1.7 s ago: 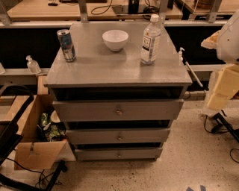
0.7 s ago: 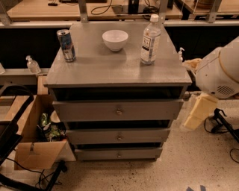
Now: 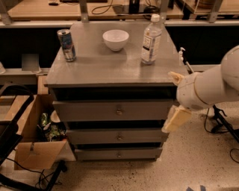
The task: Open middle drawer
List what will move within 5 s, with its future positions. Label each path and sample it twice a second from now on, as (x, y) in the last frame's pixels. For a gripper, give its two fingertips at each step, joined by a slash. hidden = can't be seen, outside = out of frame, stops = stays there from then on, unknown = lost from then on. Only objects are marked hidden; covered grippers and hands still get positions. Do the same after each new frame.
robot gripper: (169, 73)/(164, 131) (168, 72)/(161, 129) (165, 83)/(157, 137) (162, 97)/(155, 148) (164, 107)/(156, 155) (162, 115)/(155, 161) (151, 120)/(149, 164) (144, 125)/(145, 166) (143, 126)/(144, 165) (143, 128)/(143, 161) (142, 132)/(142, 153)

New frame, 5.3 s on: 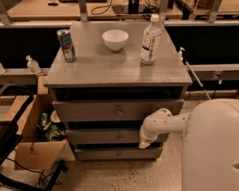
gray wooden drawer with knob: (118, 120) (118, 125) (118, 129) (118, 131) (118, 131) (119, 134) (118, 137) (119, 139) (119, 141) (118, 147) (119, 149)
robot gripper: (142, 134)/(141, 147) (142, 136)/(142, 147) (143, 138)/(143, 147) (143, 140)/(143, 149) (143, 141)/(142, 149) (144, 144)/(144, 153) (144, 147)/(144, 157) (145, 150)/(145, 160) (146, 153)/(146, 163) (146, 160)/(147, 172) (146, 163)/(147, 176)

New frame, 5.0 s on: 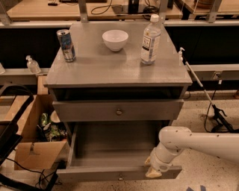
gray wooden drawer with knob: (119, 149) (119, 152) stops
robot gripper: (146, 163)/(147, 176) (146, 167)/(147, 177) (146, 169)/(148, 179) (146, 169)/(148, 180) (145, 169)/(148, 183) (145, 166)/(156, 190) (145, 166)/(157, 190) (145, 167)/(155, 190) stops

